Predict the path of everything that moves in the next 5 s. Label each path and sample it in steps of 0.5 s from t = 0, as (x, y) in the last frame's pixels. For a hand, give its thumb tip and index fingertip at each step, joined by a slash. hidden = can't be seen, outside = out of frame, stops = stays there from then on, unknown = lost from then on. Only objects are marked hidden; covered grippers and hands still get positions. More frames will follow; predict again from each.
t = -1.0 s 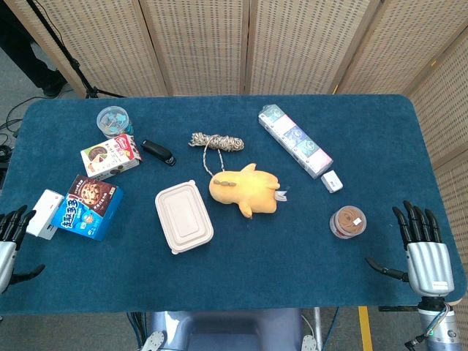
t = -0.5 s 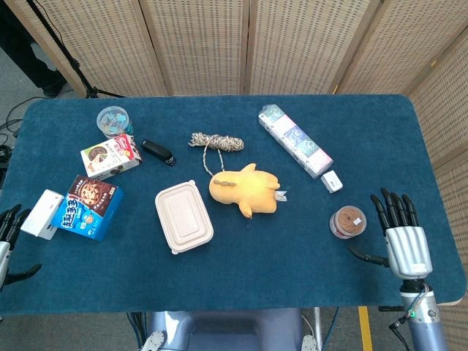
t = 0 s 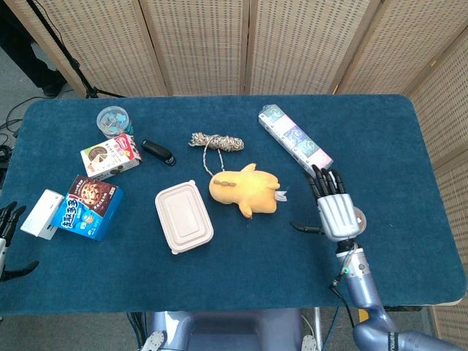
yellow plush toy: (246, 190) (246, 190) (246, 190) (246, 190) (246, 190) (246, 190) (246, 190) (251, 189) (256, 189) (246, 188) (248, 189)
left robot hand: (39, 262)/(26, 206) (35, 260)/(20, 205) (29, 260)/(12, 204) (26, 260)/(7, 203) (29, 261)/(10, 204) (32, 261)/(16, 205) (32, 261)/(15, 205) (33, 261)/(17, 205) (35, 262)/(21, 205) stops
right robot hand: (290, 223)/(306, 173) (240, 224)/(246, 173) (209, 227)/(211, 178) (211, 218)/(214, 170) (228, 212)/(235, 167) (224, 214)/(230, 167) (218, 214)/(220, 168) (226, 215)/(230, 168) (240, 214)/(244, 167) (235, 215)/(238, 169) (229, 211)/(237, 166)

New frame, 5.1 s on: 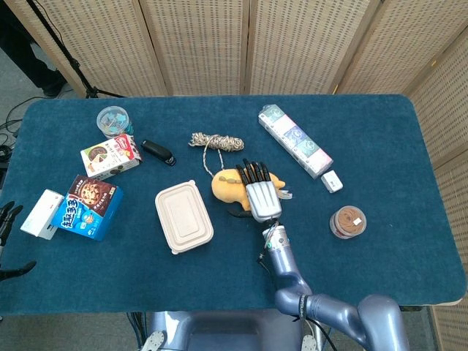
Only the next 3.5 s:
yellow plush toy: (249, 189) (255, 190) (247, 189) (247, 189) (253, 189) (259, 190) (253, 190) (249, 191)
right robot hand: (227, 210)/(237, 165) (238, 213)/(251, 168) (228, 217)/(236, 172) (220, 217)/(224, 170) (232, 213)/(240, 166) (248, 212)/(261, 168) (256, 215)/(270, 171) (258, 218)/(271, 171)

